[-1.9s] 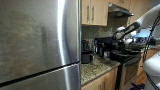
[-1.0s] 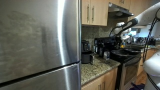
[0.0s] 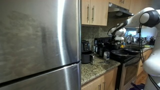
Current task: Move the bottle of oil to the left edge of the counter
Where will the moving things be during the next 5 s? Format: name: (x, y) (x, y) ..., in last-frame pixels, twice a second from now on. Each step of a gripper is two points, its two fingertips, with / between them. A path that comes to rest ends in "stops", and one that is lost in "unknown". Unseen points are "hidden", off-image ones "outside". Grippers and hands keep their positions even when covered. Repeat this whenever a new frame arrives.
dark oil bottle: (102, 51) (102, 51) (102, 51) (102, 51) (102, 51) (102, 51) (101, 51) (101, 52) (101, 54) (100, 56) (100, 58)
gripper: (114, 44)/(109, 44) (108, 42)/(104, 42) (107, 42)/(103, 41) (105, 42)/(101, 42) (106, 42)/(102, 42) (104, 43)/(102, 43) (103, 43)/(102, 43) (102, 43)/(101, 43) (103, 43)/(102, 42) (100, 46)/(99, 46) (99, 48)/(98, 48)

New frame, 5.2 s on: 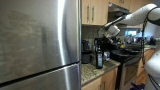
dark oil bottle: (100, 59) (98, 59) (93, 60) (85, 59) (83, 59) (80, 59) hidden hidden hidden hidden (80, 60)
gripper: (99, 48)/(98, 48) (98, 48)/(97, 48) (90, 49)/(90, 49) (84, 48)/(84, 49) (82, 49)/(83, 49) (74, 50)/(75, 51) (71, 50)/(72, 51) (69, 49)/(70, 50) (70, 48)/(70, 49) (78, 48)/(78, 48) (78, 49)/(78, 49)

